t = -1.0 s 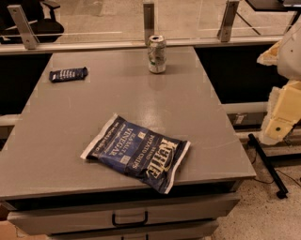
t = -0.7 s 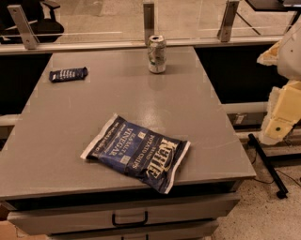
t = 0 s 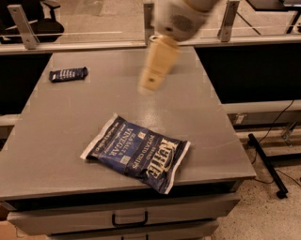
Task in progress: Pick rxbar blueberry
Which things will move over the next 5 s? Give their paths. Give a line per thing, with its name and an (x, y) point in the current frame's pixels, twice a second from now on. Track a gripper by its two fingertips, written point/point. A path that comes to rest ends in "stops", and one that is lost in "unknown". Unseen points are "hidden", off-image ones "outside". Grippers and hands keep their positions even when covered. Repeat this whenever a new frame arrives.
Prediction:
robot gripper with yellow fingers: (146, 91)/(153, 53) (131, 90)/(135, 52) (113, 87)/(119, 52) (87, 84)/(98, 53) (66, 82)/(80, 53) (52, 82)/(69, 55) (52, 85)/(71, 58) (53, 88)/(72, 61) (56, 87)/(72, 64) (61, 83)/(71, 66) (68, 78)/(72, 67)

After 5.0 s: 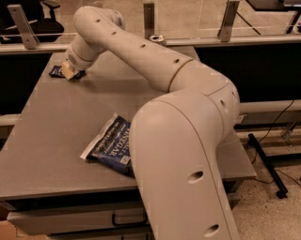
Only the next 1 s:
dark blue RXBAR snack bar: (67, 73) (64, 64) (62, 55)
robot gripper with yellow fingers: (68, 78)/(72, 67) (68, 71)/(71, 59) (69, 63)/(71, 50)

